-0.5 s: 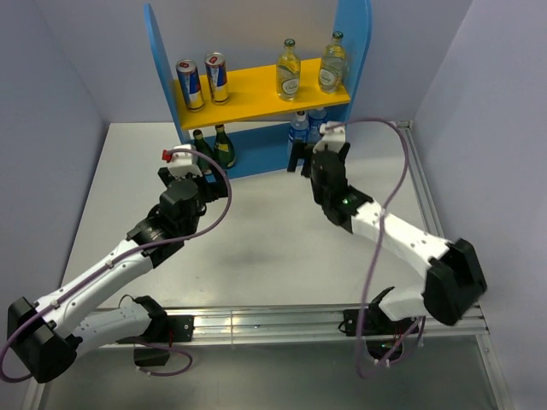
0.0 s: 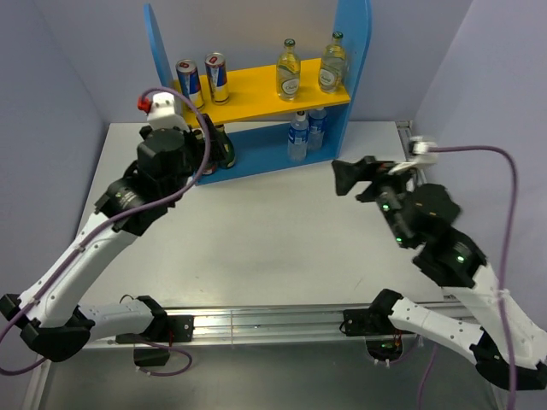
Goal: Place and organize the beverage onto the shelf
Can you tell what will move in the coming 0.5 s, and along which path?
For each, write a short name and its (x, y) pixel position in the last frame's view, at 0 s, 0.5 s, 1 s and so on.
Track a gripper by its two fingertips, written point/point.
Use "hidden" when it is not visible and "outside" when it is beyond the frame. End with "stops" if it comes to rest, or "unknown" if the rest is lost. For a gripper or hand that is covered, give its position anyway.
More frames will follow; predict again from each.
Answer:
robot's left gripper: (185, 141)/(221, 134) (164, 146)/(201, 142)
robot's right gripper: (333, 160)/(366, 161) (360, 169)/(392, 165)

